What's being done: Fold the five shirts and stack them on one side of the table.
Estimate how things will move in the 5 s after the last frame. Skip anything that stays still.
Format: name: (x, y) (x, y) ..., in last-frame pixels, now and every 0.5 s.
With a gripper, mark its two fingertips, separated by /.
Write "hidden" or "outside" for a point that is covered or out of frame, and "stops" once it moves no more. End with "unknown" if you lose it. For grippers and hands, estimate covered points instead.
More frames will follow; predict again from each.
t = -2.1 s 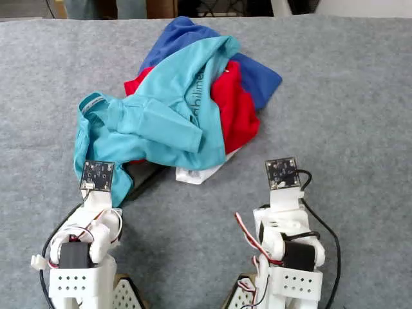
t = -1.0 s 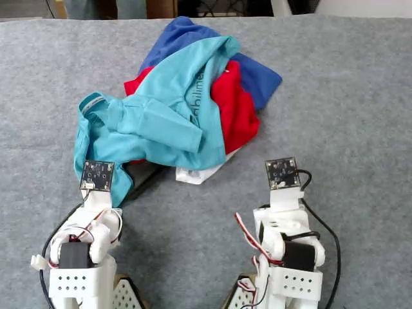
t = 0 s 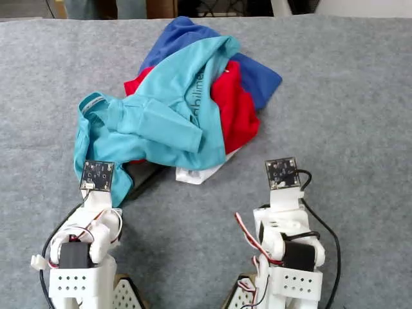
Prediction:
turquoise shirt: (158, 120) (158, 120) (158, 120) (158, 120) (158, 120) (158, 120) (158, 120) (154, 124) (167, 124) (200, 136) (238, 153)
left gripper: (106, 207)/(112, 208) (106, 207)/(112, 208) (106, 207)/(112, 208) (106, 207)/(112, 208) (106, 207)/(112, 208) (106, 207)/(112, 208) (80, 210)/(87, 211) (55, 217)/(61, 217) (49, 220)/(56, 219) (69, 184)/(82, 186) (95, 139)/(116, 143)
right gripper: (271, 205)/(279, 205) (271, 205)/(279, 205) (271, 205)/(279, 205) (269, 201)/(281, 200) (245, 172)/(267, 166) (185, 129)/(206, 116) (147, 131)/(167, 118) (149, 118)/(155, 115) (223, 80)/(230, 78) (273, 103)/(280, 103) (318, 142)/(324, 144)

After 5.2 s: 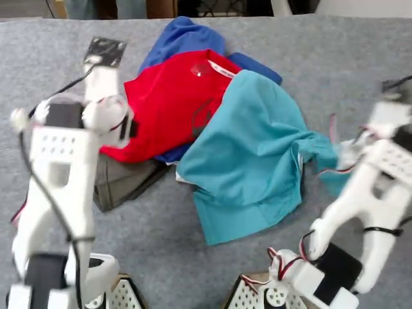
red shirt: (184, 109) (184, 110) (184, 110) (181, 110) (151, 115) (103, 123) (55, 132) (33, 139) (32, 140) (32, 140) (28, 141)
royal blue shirt: (201, 85) (201, 85) (201, 85) (199, 85) (166, 93) (112, 107) (59, 120) (35, 130) stops
white shirt: (188, 118) (188, 118) (188, 118) (188, 118) (187, 118) (187, 117) (186, 117) (185, 117) (185, 117) (182, 115) (126, 100)
dark olive shirt: (156, 140) (156, 140) (156, 140) (156, 140) (156, 140) (155, 140) (155, 140) (154, 140) (154, 140) (153, 139) (113, 130)
left gripper: (105, 121)/(130, 126) (125, 116)/(150, 119) (144, 110)/(170, 113) (152, 109)/(166, 110) (122, 117)/(130, 117) (71, 130)/(81, 128) (20, 144)/(33, 139) (62, 104)/(89, 100) (129, 121)/(157, 124) (144, 128)/(155, 130) (82, 94)/(88, 94)
right gripper: (336, 158)/(342, 161) (325, 168)/(331, 171) (314, 179)/(320, 180) (309, 183)/(315, 184) stops

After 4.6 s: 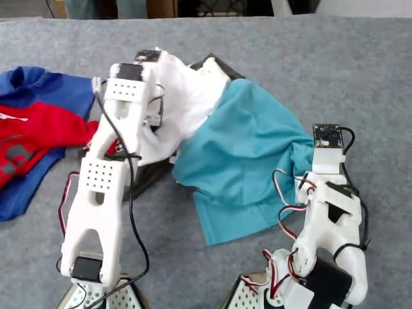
turquoise shirt: (252, 163) (248, 163) (248, 163) (248, 163) (248, 163) (248, 163) (248, 163) (248, 163) (248, 163) (246, 165) (231, 168)
red shirt: (32, 140) (27, 141) (14, 147) stops
white shirt: (182, 115) (112, 96) (31, 99) (21, 105) stops
dark olive shirt: (153, 139) (103, 128) (28, 139) (15, 153) (14, 160) stops
left gripper: (145, 127)/(152, 129) (66, 86)/(73, 85) outside outside (0, 143)/(1, 133) (2, 161)/(12, 151) (5, 185)/(24, 173) (5, 189)/(27, 178) (5, 191)/(33, 181) stops
right gripper: (309, 183)/(315, 184) (309, 183)/(315, 184) (309, 183)/(315, 184) (306, 183)/(314, 183) (302, 172)/(317, 166) (274, 160)/(291, 152) (239, 149)/(257, 138) (232, 147)/(251, 135) (234, 156)/(254, 140) (236, 157)/(248, 148) (209, 153)/(215, 148)

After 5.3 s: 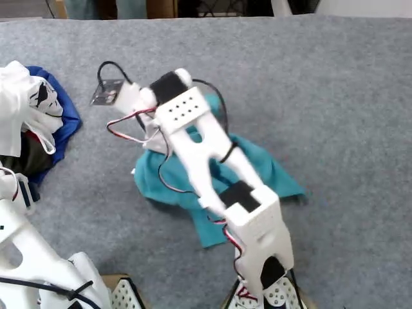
turquoise shirt: (210, 169) (209, 170) (209, 170) (209, 170) (209, 170) (215, 170) (225, 169) (229, 171) (230, 174) stops
left gripper: (5, 191)/(34, 182) (3, 189)/(29, 179) (13, 174)/(42, 167) (60, 172)/(87, 170) (107, 170)/(133, 173) (102, 150)/(128, 152) (63, 119)/(90, 117) (91, 139)/(114, 144) (165, 195)/(179, 213) (197, 230)/(202, 254) (205, 235)/(207, 259)
right gripper: (166, 147)/(173, 141) (183, 134)/(198, 120) (270, 175)/(285, 158) (273, 185)/(286, 170) (275, 195)/(287, 181) (300, 178)/(309, 168) (339, 144)/(345, 138) (348, 128)/(353, 124) (337, 123)/(343, 120) (335, 141)/(341, 141) (331, 148)/(337, 148)

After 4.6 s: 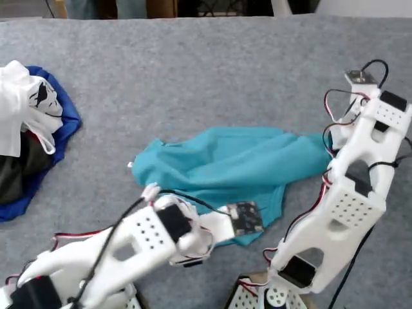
turquoise shirt: (230, 175) (230, 175) (230, 175) (230, 175) (230, 175) (230, 174) (230, 174) (230, 173) (221, 171) (211, 170) (195, 174)
left gripper: (201, 234)/(205, 257) (206, 236)/(207, 259) (207, 236)/(208, 258) (208, 236)/(210, 256) (210, 236)/(212, 254) (215, 235)/(216, 250) (217, 237)/(218, 243) (225, 228)/(227, 234) (153, 185)/(155, 191) (89, 151)/(93, 156) (59, 149)/(65, 153)
right gripper: (333, 145)/(340, 145) (330, 148)/(337, 149) (330, 148)/(337, 148) (330, 148)/(337, 148) (330, 147)/(337, 148) (330, 147)/(337, 148) (330, 147)/(337, 148) (330, 147)/(337, 148) (343, 140)/(357, 141) (345, 142)/(366, 142) (312, 178)/(333, 174)

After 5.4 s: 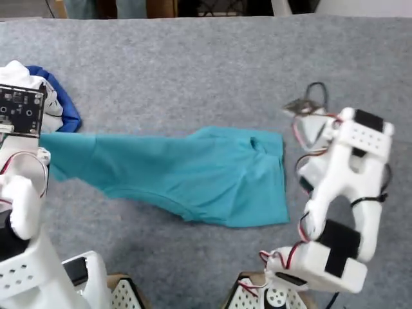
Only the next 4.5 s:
turquoise shirt: (179, 173) (164, 174) (116, 179) (112, 180) (150, 190) (157, 189) stops
left gripper: (42, 147)/(48, 149) (41, 143)/(46, 145) outside (103, 86)/(110, 91) (251, 138)/(258, 144) (204, 113)/(219, 121) (141, 124)/(161, 135) (112, 188)/(128, 201) (99, 207)/(115, 220) (97, 208)/(113, 221)
right gripper: (308, 192)/(328, 183) (261, 197)/(280, 188) (253, 182)/(270, 172) (323, 179)/(342, 176) (339, 190)/(358, 188) (318, 171)/(337, 166) (292, 147)/(311, 141) (278, 139)/(297, 134) (260, 140)/(279, 136) (255, 146)/(272, 142)

